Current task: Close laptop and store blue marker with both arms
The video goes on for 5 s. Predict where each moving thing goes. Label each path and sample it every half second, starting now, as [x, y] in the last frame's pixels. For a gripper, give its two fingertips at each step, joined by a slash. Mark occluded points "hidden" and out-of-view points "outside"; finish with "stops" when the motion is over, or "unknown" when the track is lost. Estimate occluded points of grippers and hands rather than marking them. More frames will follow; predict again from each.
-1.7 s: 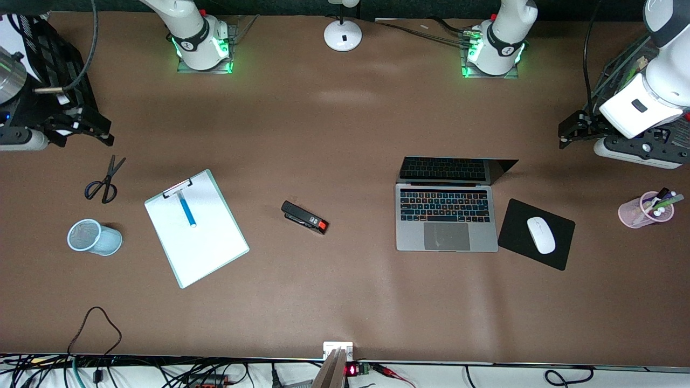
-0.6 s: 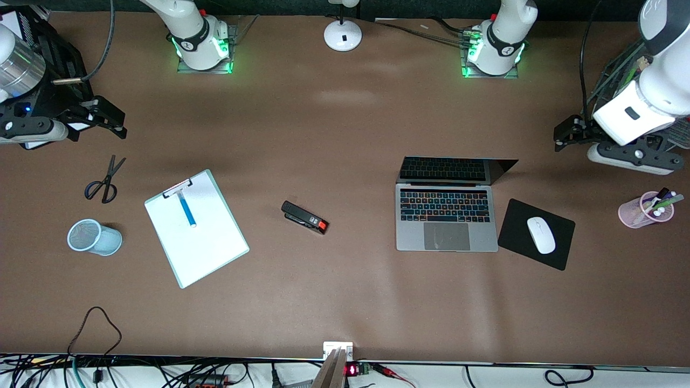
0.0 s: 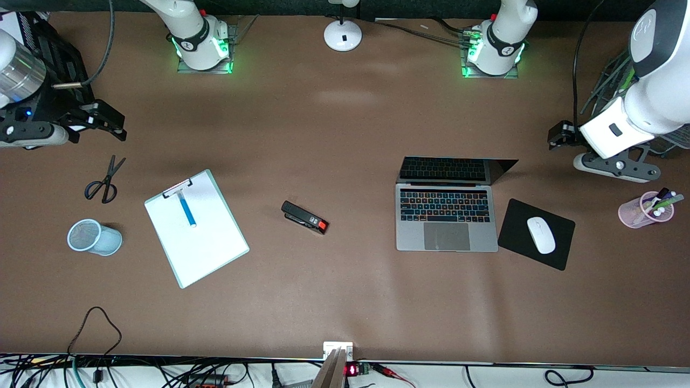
robot's left gripper: [550, 147]/[586, 155] [534, 139]/[537, 140] [486, 128]/[487, 128] [471, 128]/[472, 128] [460, 137]/[460, 137] [456, 146]/[456, 146] [453, 167]/[453, 167] [451, 183]/[451, 183] [453, 205]/[454, 205] [454, 224]/[454, 224] [446, 234]/[447, 234]
robot's right gripper: [79, 140]/[122, 137] [87, 146]/[129, 145] [97, 156]/[137, 155] [105, 174]/[143, 174] [124, 198]/[159, 191] [145, 212]/[176, 200] [165, 223]/[184, 211] [170, 229]/[186, 218] [177, 230]/[192, 220] [180, 229]/[194, 220] [183, 228]/[195, 220]

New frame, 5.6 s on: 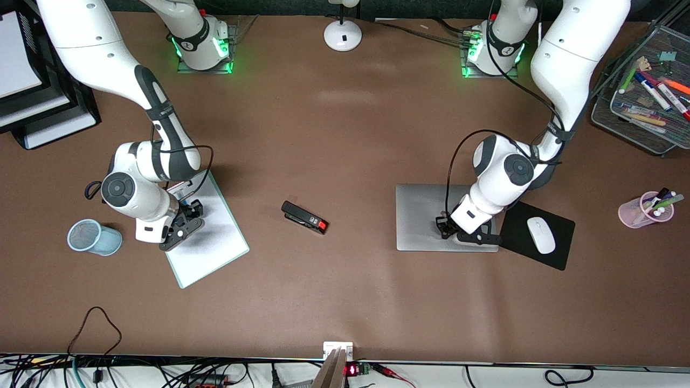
blue marker: [187, 209] [187, 209] [186, 209] [183, 211] [165, 215] [123, 217] [88, 225] [64, 233] [67, 237] [68, 229] [71, 227]
robot's left gripper: [441, 238]/[441, 238] [441, 240]/[441, 240] [440, 240]/[442, 240] [449, 233]/[451, 233] [464, 197]/[471, 198] [476, 170]/[506, 175] [508, 161]/[547, 171] [536, 162]/[580, 169] [546, 148]/[589, 155] stops
robot's right gripper: [188, 227]/[198, 221] [188, 227]/[197, 221] [189, 226]/[195, 222] [189, 229]/[193, 226] [174, 233]/[180, 229] [139, 229]/[144, 225] [101, 229]/[105, 223] [78, 243]/[82, 236] [84, 248]/[87, 241] [83, 237]/[86, 231] [89, 234]/[92, 228]

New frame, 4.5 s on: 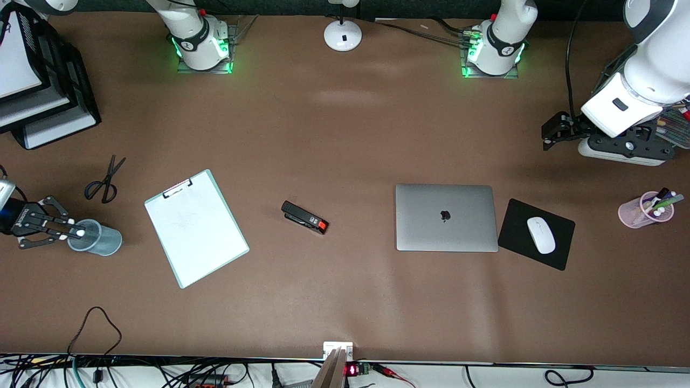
blue marker: [68, 228] [71, 227] [76, 237] [80, 240] stops
robot's right gripper: [83, 237]/[86, 230] [89, 234]/[92, 228] [87, 236]/[92, 224] [60, 244]/[75, 211] [62, 235]/[82, 200] [75, 214]/[98, 184] [91, 209]/[123, 184] [101, 192]/[138, 175] [102, 186]/[140, 175] [96, 184]/[136, 175] [46, 160]/[95, 157]

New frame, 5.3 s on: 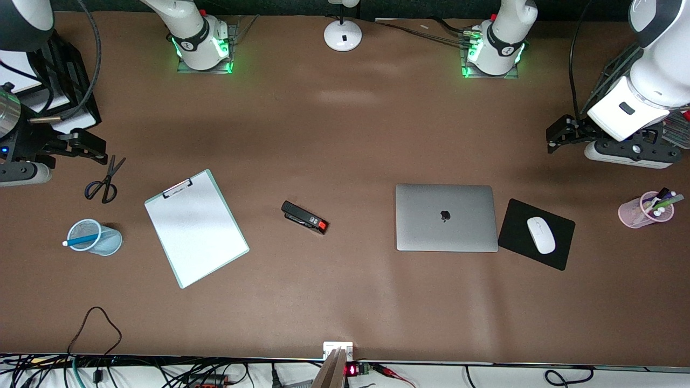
robot's right gripper: [56, 164]/[104, 161] [59, 154]/[106, 151] [49, 154]/[96, 152] [65, 139]/[108, 136] [70, 134]/[113, 129] [70, 133]/[113, 129] [64, 134]/[108, 131] [62, 138]/[106, 135] [62, 138]/[107, 136] stops

